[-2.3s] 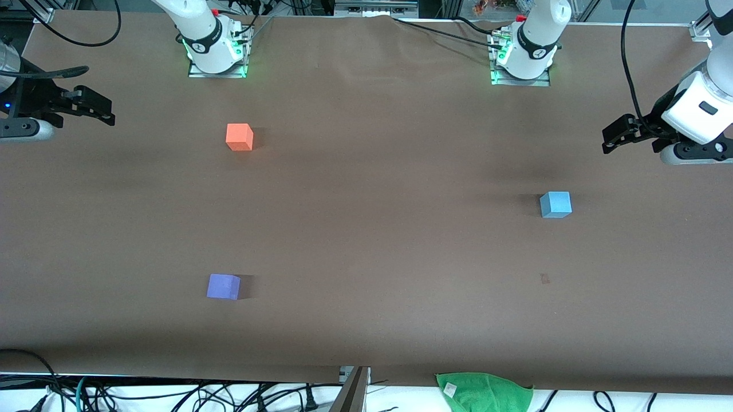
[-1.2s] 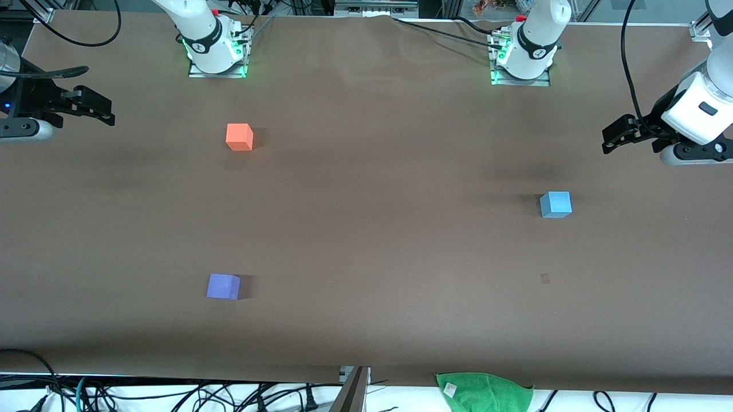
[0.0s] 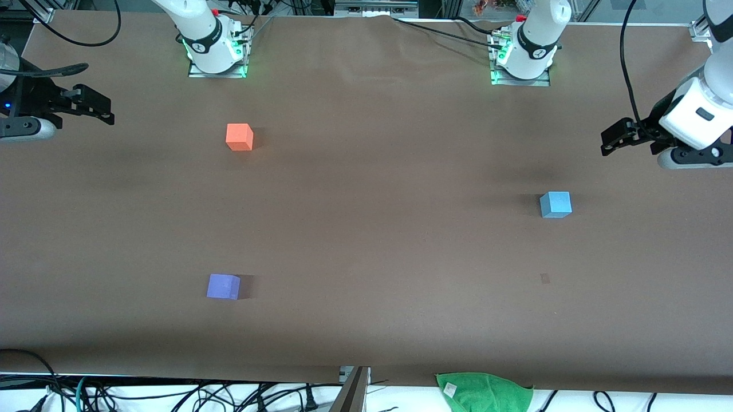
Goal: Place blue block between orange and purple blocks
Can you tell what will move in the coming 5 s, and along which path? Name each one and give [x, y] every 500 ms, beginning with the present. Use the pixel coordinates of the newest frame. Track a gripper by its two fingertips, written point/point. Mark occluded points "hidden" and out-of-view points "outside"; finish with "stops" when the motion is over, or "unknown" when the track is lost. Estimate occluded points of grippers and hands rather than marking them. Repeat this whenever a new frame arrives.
light blue block: [555, 205] [555, 205] [555, 205] [555, 205] [555, 205] [555, 205] [544, 204] [526, 201] hidden hidden hidden
robot's left gripper: [604, 152]/[649, 150] [591, 173]/[633, 172] [564, 198]/[599, 197] [545, 206]/[576, 205] [544, 204]/[574, 205] [543, 208]/[565, 210] [540, 209]/[559, 212] [478, 197]/[499, 203] [386, 195]/[405, 197] [366, 202]/[389, 204] [371, 201]/[403, 202]

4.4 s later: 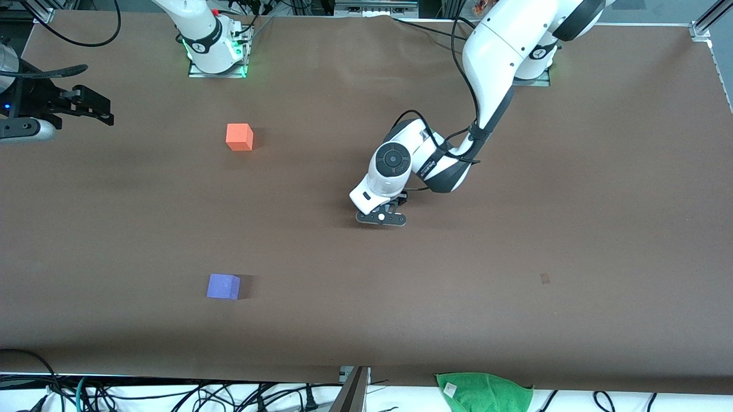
robot's left gripper: [368, 201]/[387, 203] [366, 205]/[397, 207] [407, 174]/[445, 174] [550, 198]/[592, 186] [603, 182]/[646, 178] [603, 154]/[646, 154] stops
robot's right gripper: [63, 124]/[110, 121] [63, 124]/[110, 121] [73, 131]/[119, 128] [116, 153]/[158, 147] [208, 170]/[248, 167] [305, 180]/[340, 183] [343, 184]/[374, 187] [360, 184]/[390, 189] [361, 189]/[391, 193] [361, 194]/[390, 197] [365, 198]/[385, 200]

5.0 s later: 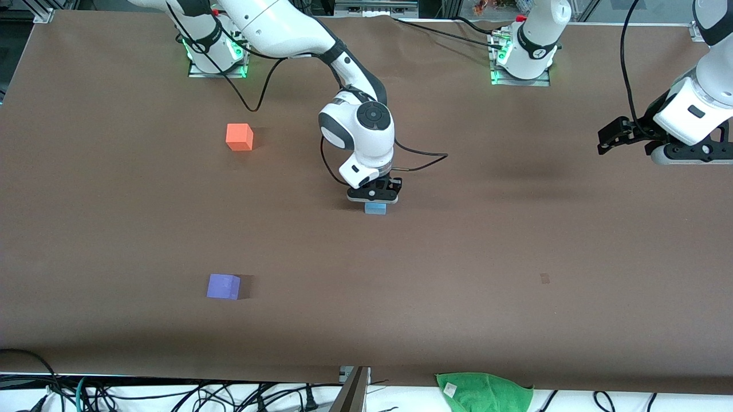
light blue block: [376, 200] hidden hidden hidden [228, 200] stops
robot's right gripper: [365, 199]/[384, 200] [345, 210]/[365, 212] [269, 212]/[291, 213] [218, 205]/[239, 206] [215, 197]/[234, 198] [218, 197]/[237, 198] [217, 198]/[238, 199] [185, 189]/[220, 187] [128, 173]/[170, 166] [95, 148]/[140, 142] [99, 141]/[145, 136]

